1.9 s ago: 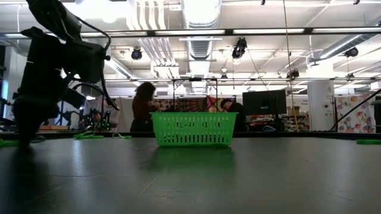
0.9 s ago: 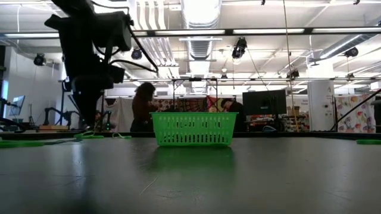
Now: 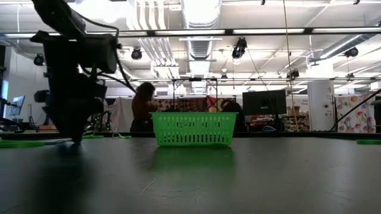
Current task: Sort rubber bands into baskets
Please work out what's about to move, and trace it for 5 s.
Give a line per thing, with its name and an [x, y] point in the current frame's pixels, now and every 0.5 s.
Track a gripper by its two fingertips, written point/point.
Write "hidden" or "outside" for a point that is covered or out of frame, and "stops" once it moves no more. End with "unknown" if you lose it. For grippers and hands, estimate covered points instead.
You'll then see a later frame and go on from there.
blue rubber band: [61, 141] [62, 142] [64, 141] [64, 141] [64, 141] [64, 141] [89, 125] [98, 78] [143, 95] [182, 152] [166, 159]
left gripper: [76, 143]/[79, 141] [75, 143]/[78, 142] [86, 133]/[89, 132] [84, 131]/[88, 130] [77, 136]/[82, 134] [78, 144]/[82, 143] [103, 104]/[106, 103] [106, 48]/[109, 46] [152, 43]/[156, 40] [208, 97]/[212, 91] [158, 71]/[163, 67]
right gripper: outside outside outside outside outside outside outside outside [222, 23]/[218, 20] [260, 87]/[245, 83] [196, 162]/[199, 140]

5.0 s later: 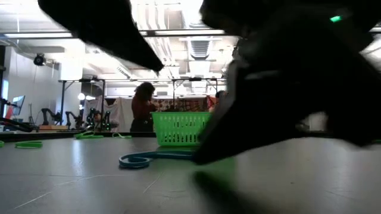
blue rubber band: [166, 159] [166, 159] [166, 156] [206, 148] hidden hidden hidden hidden hidden hidden hidden
left gripper: [158, 71]/[163, 67] [133, 73]/[135, 64] [139, 64]/[141, 57] [136, 67]/[139, 60] [134, 69]/[138, 63] [135, 68]/[138, 64] [133, 72]/[136, 67] [116, 78]/[119, 74] [92, 85]/[99, 83] [76, 93]/[87, 92] [60, 102]/[74, 100]
right gripper: [196, 162]/[199, 140] [125, 150]/[124, 143] [129, 156]/[127, 151] [175, 140]/[172, 136] outside outside outside outside outside outside [367, 137]/[362, 136]

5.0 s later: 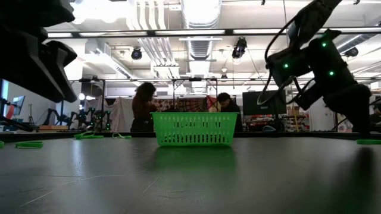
green rubber band: [370, 142] [370, 142] [344, 141] [279, 140] [214, 139] [187, 146] [160, 153] [138, 156] [124, 153] [115, 152] [120, 159]
left gripper: [60, 102]/[74, 100] [70, 90]/[83, 88] [80, 80]/[92, 78] [89, 73]/[101, 71] [99, 65]/[109, 64] [115, 99]/[125, 94] [131, 132]/[141, 124] [138, 152]/[147, 143] [131, 154]/[138, 148] [117, 155]/[122, 150] [90, 154]/[99, 148]
right gripper: [367, 137]/[362, 136] [376, 141]/[372, 139] [353, 141]/[350, 139] [284, 136]/[280, 133] [215, 130]/[211, 127] [205, 104]/[198, 98] [195, 79]/[186, 69] [189, 64]/[178, 53] [188, 67]/[177, 57] stops

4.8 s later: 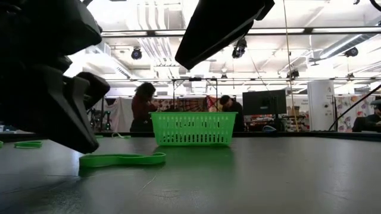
green rubber band: [122, 160] [118, 158] [114, 155] [124, 159] [127, 158] [128, 158] hidden hidden hidden hidden hidden
left gripper: [90, 153]/[97, 147] [89, 155]/[101, 149] [88, 158]/[105, 150] [107, 160]/[121, 154] [121, 157]/[127, 153] [127, 155]/[131, 152] outside outside outside outside outside
right gripper: [188, 69]/[177, 59] [188, 69]/[177, 59] [188, 69]/[177, 59] [188, 69]/[177, 59] [188, 69]/[177, 59] [188, 69]/[177, 59] [222, 74]/[203, 64] [256, 79]/[229, 69] [268, 76]/[237, 65] [253, 73]/[231, 64] [246, 72]/[227, 64]

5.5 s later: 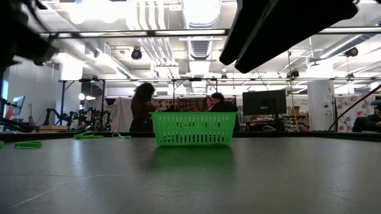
right gripper: [241, 71]/[223, 64] [244, 73]/[225, 65] [246, 78]/[228, 69] [262, 103]/[241, 88] [282, 123]/[258, 104] [302, 143]/[276, 121] [300, 141]/[273, 119] [298, 139]/[271, 117] [295, 137]/[268, 115] [288, 135]/[265, 114] [284, 134]/[263, 113]

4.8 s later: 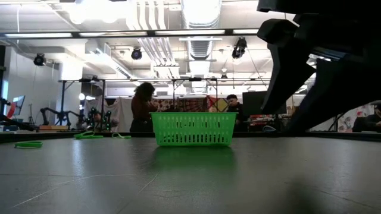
green rubber band: [29, 144] [29, 144] [29, 144] [25, 145] [21, 145] [20, 145] [15, 145] hidden hidden hidden hidden
left gripper: outside outside outside [42, 140]/[46, 138] [35, 139]/[39, 137] [21, 146]/[25, 144] [3, 151]/[4, 148] outside outside outside outside
right gripper: [286, 134]/[264, 113] [282, 133]/[261, 112] [280, 133]/[259, 113] stops

